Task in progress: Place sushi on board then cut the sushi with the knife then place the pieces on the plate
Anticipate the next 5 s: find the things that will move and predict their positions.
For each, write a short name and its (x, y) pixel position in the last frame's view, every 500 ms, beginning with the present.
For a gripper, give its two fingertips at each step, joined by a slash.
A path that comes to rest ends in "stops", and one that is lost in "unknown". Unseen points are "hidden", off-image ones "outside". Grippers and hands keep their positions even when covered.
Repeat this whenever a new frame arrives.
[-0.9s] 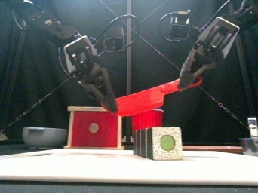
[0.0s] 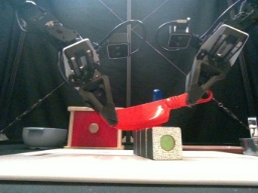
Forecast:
red plastic knife: (155, 112) (157, 115) (159, 118) (160, 124) (160, 127) (160, 131) (164, 117) (167, 113) (168, 125) (168, 133) (167, 135)
left gripper: (115, 126)/(112, 124) (116, 128)/(113, 126) (117, 131)/(114, 129) (119, 136)/(116, 134) (120, 138)/(118, 136) (122, 139)/(119, 137) (122, 127)/(120, 125) (122, 123)/(119, 122) (122, 135)/(119, 133) (122, 142)/(119, 140) (122, 145)/(120, 143)
right gripper: (190, 106)/(188, 104) (192, 110)/(190, 108) (195, 114)/(193, 112) (197, 122)/(195, 120) (196, 127)/(194, 125) (196, 132)/(194, 130) (202, 116)/(200, 115) (207, 112)/(204, 110) (210, 124)/(207, 122) (210, 133)/(207, 131) (208, 137)/(206, 135)

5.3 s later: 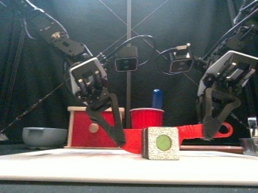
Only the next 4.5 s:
red plastic knife: (166, 137) (167, 111) (170, 108) (173, 117) (174, 130) (174, 134) (175, 126) (169, 93) (164, 75) (164, 73)
left gripper: (122, 146)/(120, 144) (121, 120)/(118, 118) (122, 119)/(119, 117) (123, 129)/(120, 127) (121, 142)/(119, 140) (118, 147)/(116, 145) (115, 140)/(113, 137) (114, 103)/(111, 102) (120, 79)/(116, 80) (130, 66)/(114, 72)
right gripper: (207, 139)/(204, 137) (209, 112)/(207, 110) (214, 106)/(211, 105) (218, 114)/(215, 113) (220, 129)/(217, 127) (225, 132)/(222, 130) (229, 123)/(226, 121) (220, 93)/(217, 92) (206, 76)/(204, 75) (202, 75)/(200, 74)

